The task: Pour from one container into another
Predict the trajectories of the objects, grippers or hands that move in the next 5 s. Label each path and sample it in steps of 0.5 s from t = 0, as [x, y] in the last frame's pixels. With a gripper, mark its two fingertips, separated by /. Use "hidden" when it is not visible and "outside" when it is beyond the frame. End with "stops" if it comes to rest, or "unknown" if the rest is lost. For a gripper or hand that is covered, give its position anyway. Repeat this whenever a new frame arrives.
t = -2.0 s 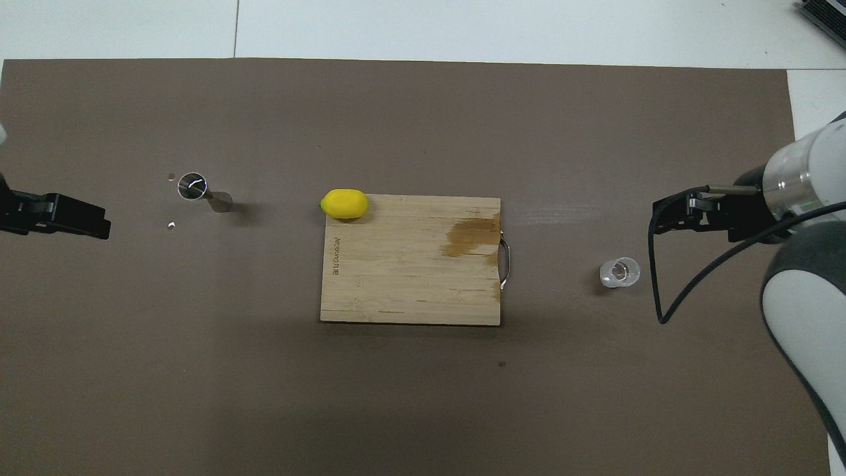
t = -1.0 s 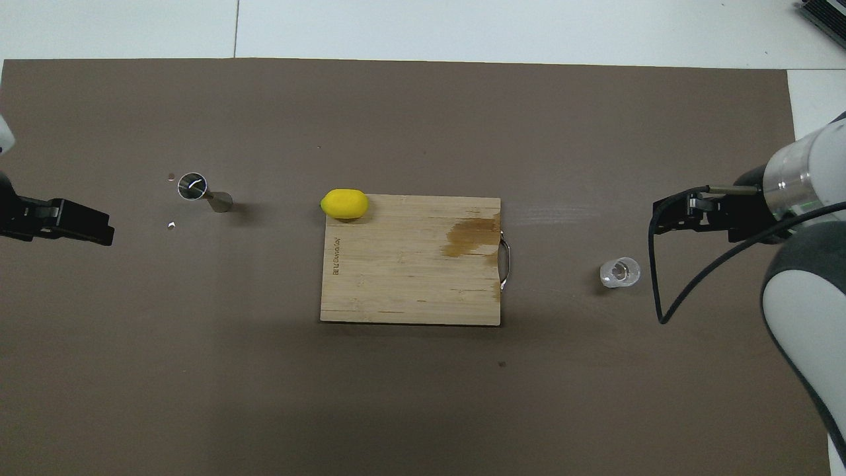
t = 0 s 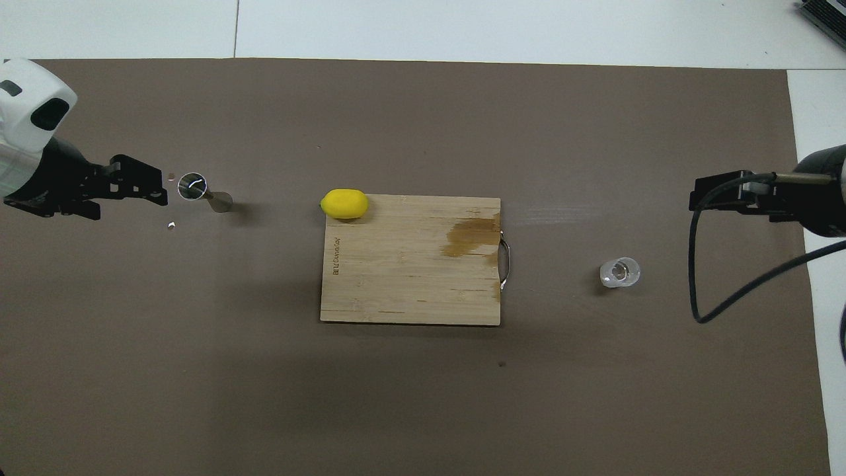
steel jigger: [204, 193] [204, 193] [204, 193] [204, 193] [204, 193] [204, 193] [204, 192] [201, 186] [239, 165] [359, 155] [454, 187]
robot's left gripper: [158, 198]/[95, 211] [168, 160]/[136, 213] [163, 148]/[170, 204] [161, 172]/[173, 217] [178, 166]/[194, 210] [188, 160]/[206, 202] [187, 161]/[204, 198] [193, 165]/[204, 188] [231, 135]/[239, 161] [361, 124]/[371, 151] [457, 168]/[469, 194]
robot's right gripper: [772, 211]/[696, 201] [772, 217]/[696, 207] [792, 232]/[716, 219] [789, 232]/[712, 220] [789, 232]/[712, 221] [789, 232]/[712, 221] [791, 240]/[713, 228] [805, 247]/[732, 221] [775, 254]/[714, 210] [744, 269]/[703, 209] [739, 287]/[713, 224]

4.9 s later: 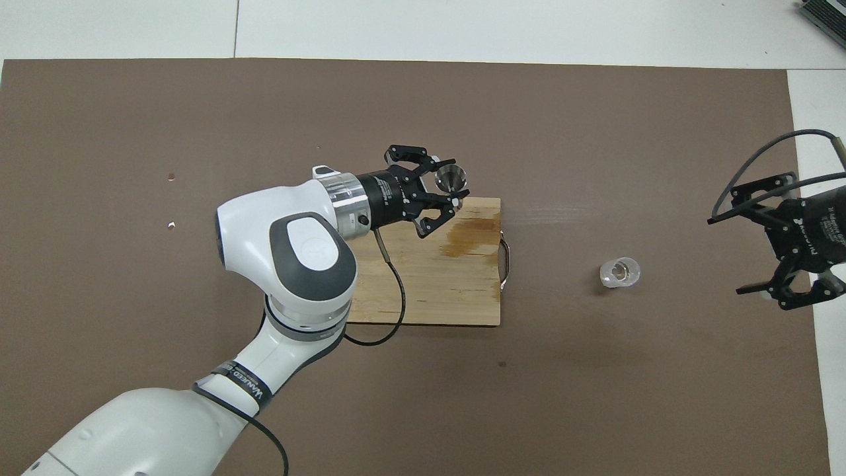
steel jigger: [452, 182] [470, 223] [466, 225] [469, 228] [475, 233] [481, 238] [476, 237] stops
small clear cup: [620, 274] [620, 274] [620, 274] [620, 274] [620, 274] [620, 274] [620, 274] [620, 270] [619, 258] [611, 241] [576, 208]
robot's left gripper: [451, 161]/[463, 187] [474, 204]/[484, 230] [467, 206]/[476, 233] [468, 206]/[476, 233] [474, 211]/[481, 238] [483, 219]/[490, 245] [476, 207]/[488, 252] [480, 201]/[490, 254] [435, 177]/[435, 236] [355, 150]/[335, 202] [283, 150]/[240, 184]
robot's right gripper: [741, 286]/[713, 223] [708, 284]/[693, 226] [677, 282]/[668, 232] [659, 287]/[651, 239] [638, 290]/[631, 244] [627, 288]/[621, 245] [618, 287]/[614, 249] [616, 279]/[614, 254] [619, 269]/[617, 244] [605, 250]/[603, 224] [573, 222]/[572, 194]

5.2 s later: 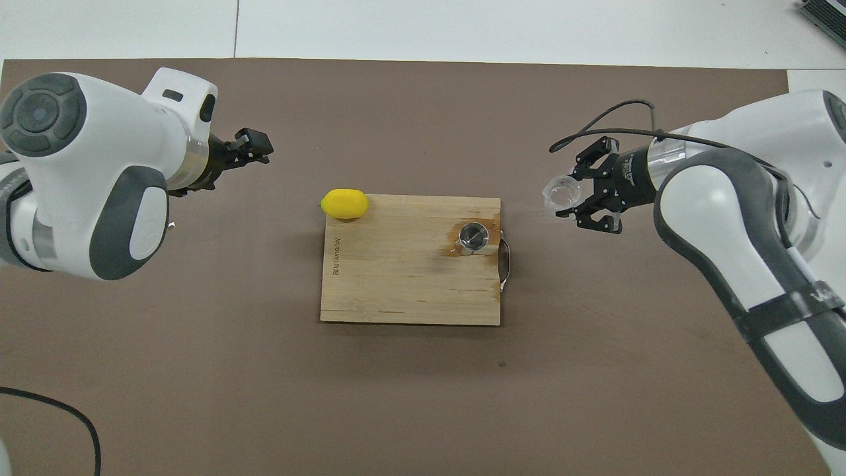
small clear cup: [562, 196] [529, 199] [497, 218] [491, 224] [489, 230] hidden hidden hidden hidden hidden hidden
robot's left gripper: [263, 156]/[214, 181] [214, 192]/[155, 197] [144, 213]/[72, 220] [111, 222]/[33, 224] [119, 227]/[42, 228] [114, 229]/[37, 232] stops
robot's right gripper: [560, 212]/[559, 184] [527, 217]/[523, 189] [510, 232]/[502, 205] [515, 231]/[504, 205] [511, 233]/[499, 207] stops

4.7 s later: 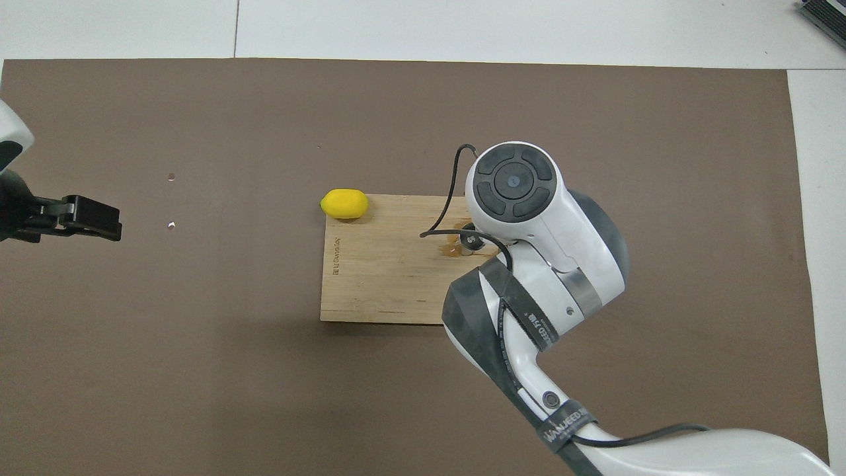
small clear cup: hidden hidden [514, 219] [546, 224] [574, 229] [611, 253] [639, 269] [644, 272] [644, 272] [644, 272] hidden
robot's right gripper: [511, 235]/[499, 209] [513, 236]/[503, 209] [524, 232]/[518, 205] [541, 225]/[539, 199] [580, 246]/[578, 220] [619, 269]/[616, 244] [639, 282]/[636, 258] [653, 289]/[648, 247] [685, 291]/[672, 244] [668, 306]/[638, 263] [644, 315]/[603, 281]

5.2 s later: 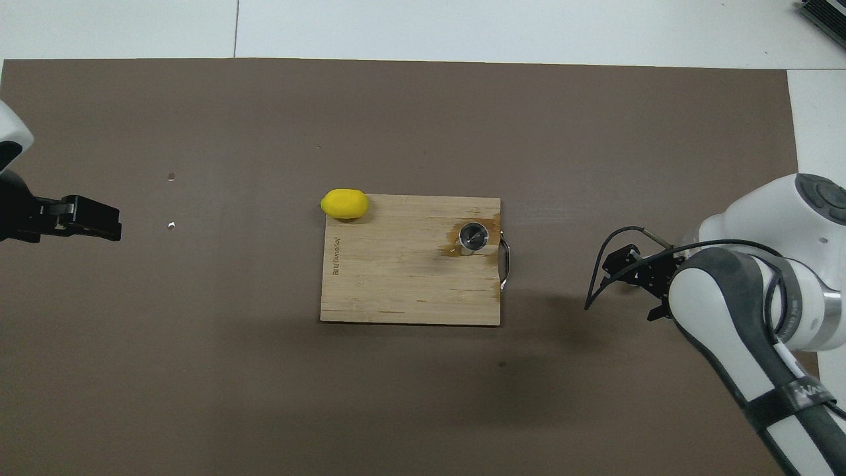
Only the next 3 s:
robot's right gripper: [653, 311]/[608, 283] [683, 278]/[631, 268] [736, 230]/[673, 218] [790, 228]/[715, 220] [783, 230]/[709, 225] [778, 239]/[706, 236] [778, 240]/[705, 237]

